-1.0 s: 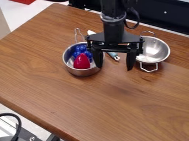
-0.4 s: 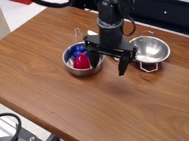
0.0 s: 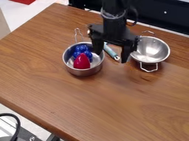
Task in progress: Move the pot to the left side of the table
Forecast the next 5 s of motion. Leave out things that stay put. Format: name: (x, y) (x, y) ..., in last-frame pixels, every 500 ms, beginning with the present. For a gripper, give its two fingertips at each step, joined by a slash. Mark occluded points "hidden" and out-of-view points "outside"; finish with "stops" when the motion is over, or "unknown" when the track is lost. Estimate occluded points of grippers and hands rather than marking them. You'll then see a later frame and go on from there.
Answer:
small steel pot with wire handle: (84, 59) (84, 59) (83, 59) (83, 59) (82, 59) (76, 60) (75, 61) (61, 55) (46, 57) (35, 60) (25, 60)
red toy strawberry: (82, 63) (82, 63) (80, 63) (79, 63) (78, 63) (70, 64) (69, 64) (55, 58) (40, 61) (29, 64) (18, 63)
blue toy berry cluster: (83, 53) (83, 53) (82, 53) (81, 53) (81, 53) (78, 56) (78, 58) (64, 53) (50, 55) (39, 58) (28, 58)
black robot gripper: (98, 55)/(123, 63) (94, 55)/(119, 62) (91, 60)/(114, 66) (90, 66)/(113, 70) (90, 67)/(103, 72) (89, 71)/(94, 74) (87, 74)/(91, 76) (73, 68)/(77, 71) (58, 71)/(62, 73) (47, 74)/(50, 77) (37, 72)/(40, 75)

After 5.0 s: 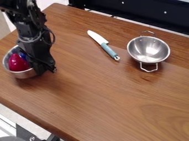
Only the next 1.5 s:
small steel pot with wire handle: (25, 60) (29, 63) (29, 65) (29, 65)
red toy strawberry: (18, 63) (22, 66) (23, 68) (23, 69)
blue toy berry cluster: (28, 58) (33, 60) (36, 61) (37, 61)
black robot gripper: (37, 72)/(40, 75) (39, 73)/(45, 77) (37, 68)/(52, 77) (39, 58)/(61, 69)

